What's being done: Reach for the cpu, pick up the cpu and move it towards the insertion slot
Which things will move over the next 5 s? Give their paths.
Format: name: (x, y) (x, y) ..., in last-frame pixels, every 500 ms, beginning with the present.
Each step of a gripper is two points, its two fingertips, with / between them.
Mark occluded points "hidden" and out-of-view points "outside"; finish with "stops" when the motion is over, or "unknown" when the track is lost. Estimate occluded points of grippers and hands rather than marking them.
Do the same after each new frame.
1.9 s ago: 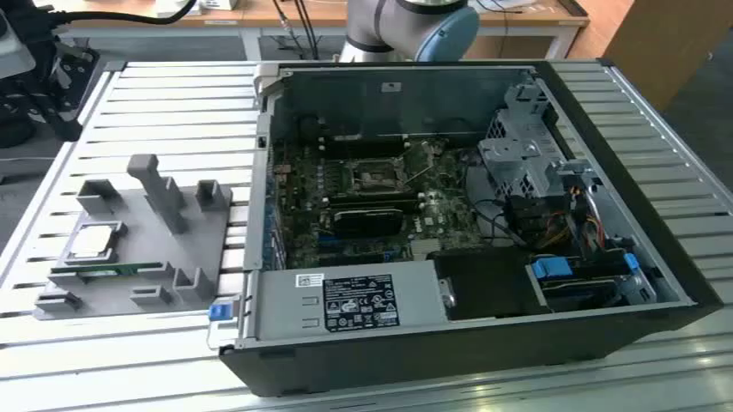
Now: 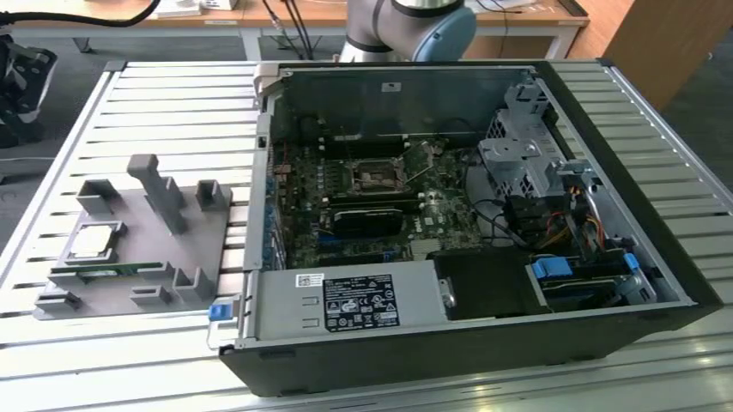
gripper: (37, 137)/(37, 137) (29, 140)/(25, 140) (45, 146)/(16, 147) (56, 153)/(7, 155) (64, 160)/(1, 163) (69, 166)/outside (74, 172)/(3, 176) (78, 178)/(9, 182) (82, 183)/(15, 187) (87, 188)/(20, 192) (91, 193)/(25, 197)

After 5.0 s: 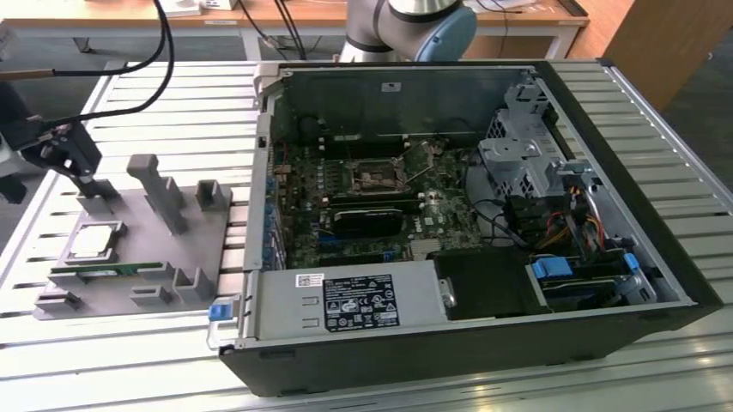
gripper: (91, 193)/(25, 197) (95, 198)/(30, 202) (98, 202)/(35, 206) (101, 207)/(39, 211) (103, 211)/(42, 215) (106, 215)/(45, 219) (108, 220)/(49, 224) (111, 224)/(52, 228) (114, 228)/(56, 232) stops

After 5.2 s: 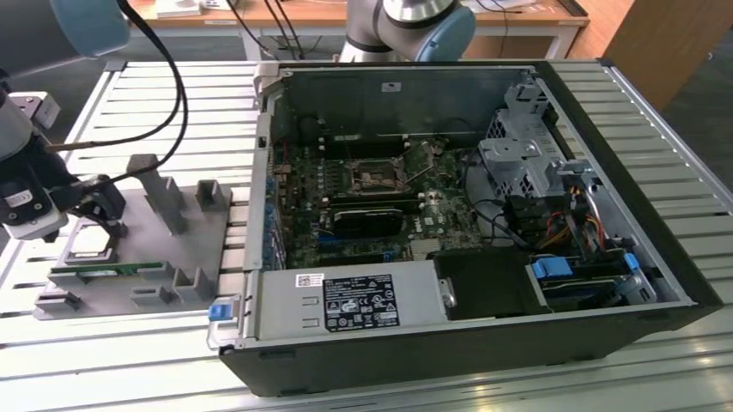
gripper: (115, 233)/(58, 237) (117, 235)/(61, 239) (117, 236)/(65, 240) (115, 239)/(70, 242) stops

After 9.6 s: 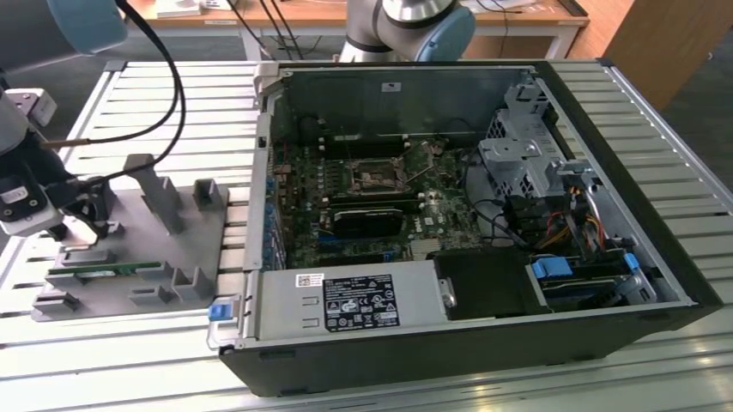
square silver CPU: (80, 233) (78, 232) (77, 230) (74, 228) (72, 226) (70, 224) (68, 222) (66, 220) (64, 218) (61, 216) (59, 213)
gripper: (103, 233)/(67, 236) (102, 232)/(66, 234) (100, 230)/(64, 232) (98, 228)/(62, 230) (96, 225)/(59, 227) (93, 223)/(56, 225) (92, 221)/(54, 223) (90, 219)/(53, 222) (88, 217)/(50, 219) (87, 215)/(48, 217) (84, 213)/(46, 215)

